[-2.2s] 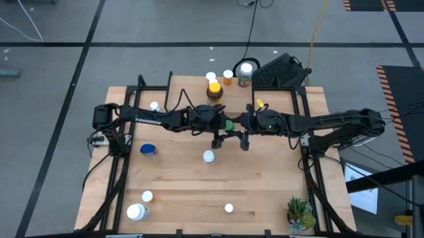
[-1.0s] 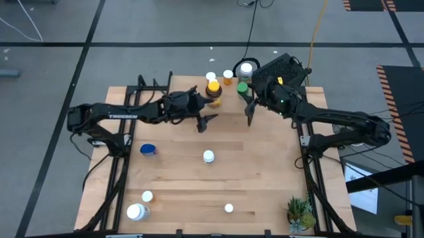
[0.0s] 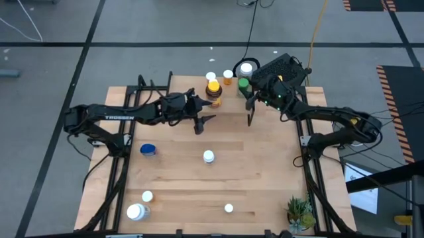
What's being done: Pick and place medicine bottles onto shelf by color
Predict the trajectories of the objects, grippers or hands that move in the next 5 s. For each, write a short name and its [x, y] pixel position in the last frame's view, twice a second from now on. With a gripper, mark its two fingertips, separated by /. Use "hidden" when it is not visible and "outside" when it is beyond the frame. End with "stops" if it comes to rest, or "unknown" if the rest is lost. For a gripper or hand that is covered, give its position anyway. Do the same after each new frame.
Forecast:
white bottle with blue label: [209, 157] [209, 157] [209, 157] [209, 157] [209, 157] [210, 156] [212, 155] [234, 115] [243, 100] stops
robot's left gripper: [212, 103]/[215, 115] [207, 108]/[210, 121] [205, 109]/[208, 122] [207, 115]/[210, 129] [204, 115]/[206, 128] [203, 114]/[206, 126] [203, 114]/[205, 126] [203, 113]/[206, 126] [203, 113]/[206, 126] stops
robot's right gripper: [239, 87]/[246, 80] [240, 97]/[246, 86] [226, 149]/[225, 135] [215, 161]/[214, 150] [214, 160]/[215, 147] [207, 163]/[207, 150] [211, 156]/[211, 148] [237, 106]/[242, 98] [241, 96]/[246, 89] [240, 96]/[248, 87] [239, 107]/[246, 95]

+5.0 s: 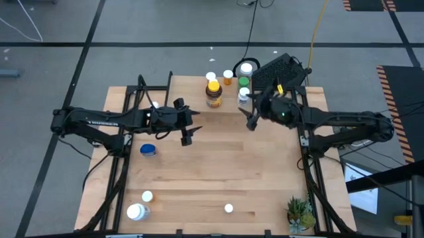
robot's left gripper: [200, 113]/[203, 126] [200, 119]/[203, 131] [211, 146]/[211, 160] [220, 176]/[219, 191] [215, 185]/[218, 198] [216, 189]/[219, 202] [218, 184]/[222, 197] [225, 183]/[229, 195] [225, 180]/[230, 192] [221, 174]/[227, 185] [216, 172]/[222, 184]
robot's right gripper: [239, 107]/[246, 95] [227, 143]/[231, 129] [228, 187]/[226, 171] [233, 215]/[226, 200] [237, 219]/[228, 205] [233, 214]/[224, 200] [226, 201]/[219, 188] [245, 201]/[238, 187] [250, 206]/[242, 192] [236, 216]/[227, 203] [230, 217]/[224, 207]

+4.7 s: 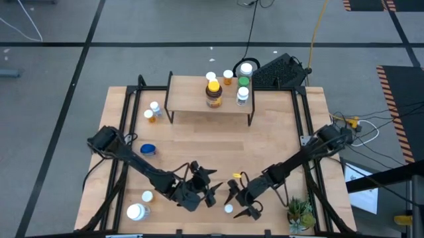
small white bottle: [229, 208] [228, 208] [230, 157] [231, 98] [227, 85] [226, 88] [225, 94] [222, 95] [223, 90] stops
robot's left gripper: [217, 171]/[223, 183] [216, 169]/[222, 181] [200, 129]/[208, 139] [192, 99]/[201, 108] [184, 91]/[194, 100] [178, 81]/[188, 89] [176, 88]/[185, 96] stops
robot's right gripper: [233, 218]/[224, 206] [228, 213]/[225, 207] [227, 159]/[227, 152] [232, 86]/[235, 79] [222, 81]/[226, 76] [225, 83]/[229, 78] [223, 95]/[226, 89] [217, 91]/[220, 85] stops

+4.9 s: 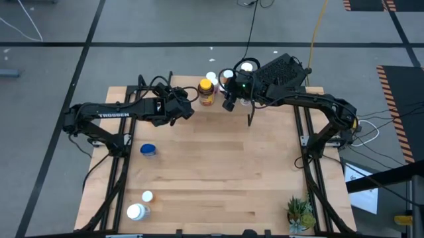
robot's left gripper: [175, 88]/[185, 95] [176, 88]/[185, 96] [176, 88]/[185, 96] [176, 88]/[186, 96] [176, 88]/[186, 96] [183, 89]/[192, 97] [194, 92]/[201, 100] [201, 93]/[207, 102] [186, 99]/[192, 109] [156, 115]/[164, 124] [144, 118]/[153, 126]
robot's right gripper: [220, 90]/[223, 84] [220, 92]/[224, 83] [216, 104]/[218, 93] [218, 102]/[218, 101] [220, 95]/[220, 95] [223, 92]/[223, 92] [221, 98]/[223, 93] [225, 116]/[228, 109] [211, 143]/[211, 137] [170, 152]/[169, 144] [153, 151]/[152, 137]

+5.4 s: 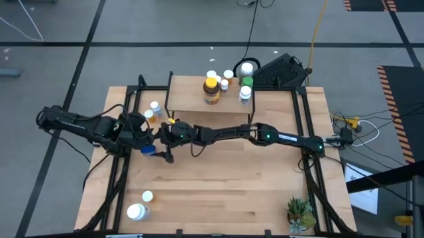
blue-lidded jar: [148, 151] [148, 151] [148, 150] [148, 150] [151, 148] [157, 145] [170, 143] [195, 141] [215, 139] [215, 142] [214, 144]
robot's left gripper: [145, 122]/[153, 128] [146, 121]/[155, 128] [147, 121]/[156, 128] [147, 121]/[156, 127] [147, 121]/[156, 128] [147, 121]/[156, 128] [159, 120]/[166, 129] [186, 126]/[189, 138] [207, 134]/[208, 146] [214, 137]/[215, 149] [213, 142]/[213, 147]
robot's right gripper: [150, 154]/[149, 139] [153, 157]/[152, 143] [154, 157]/[152, 144] [154, 155]/[153, 146] [154, 151]/[153, 146] [156, 152]/[155, 147] [174, 137]/[174, 132] [197, 141]/[198, 135] [222, 143]/[223, 137] [222, 145]/[222, 139] [222, 148]/[223, 140]

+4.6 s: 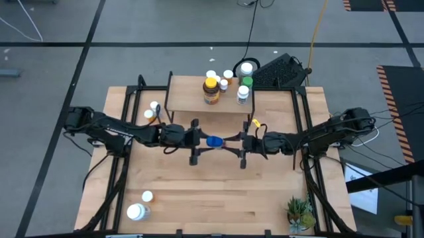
blue-lidded jar: [215, 143] [213, 144] [213, 149] [215, 149] [216, 147] [222, 132] [226, 102] [226, 98] stops
robot's left gripper: [214, 139]/[214, 149] [212, 141]/[212, 147] [210, 147]/[210, 152] [212, 146]/[212, 151] [211, 146]/[211, 152] [207, 135]/[208, 144] [199, 129]/[202, 139] [199, 129]/[202, 138] [199, 129]/[202, 138] [196, 125]/[199, 134] [188, 121]/[193, 130]
robot's right gripper: [222, 146]/[222, 140] [222, 148]/[223, 139] [233, 153]/[235, 142] [220, 152]/[222, 140] [213, 152]/[213, 145] [222, 134]/[223, 126] [225, 105]/[227, 97] [225, 99]/[227, 91] [224, 98]/[227, 87] [226, 98]/[228, 85] [218, 124]/[218, 111]

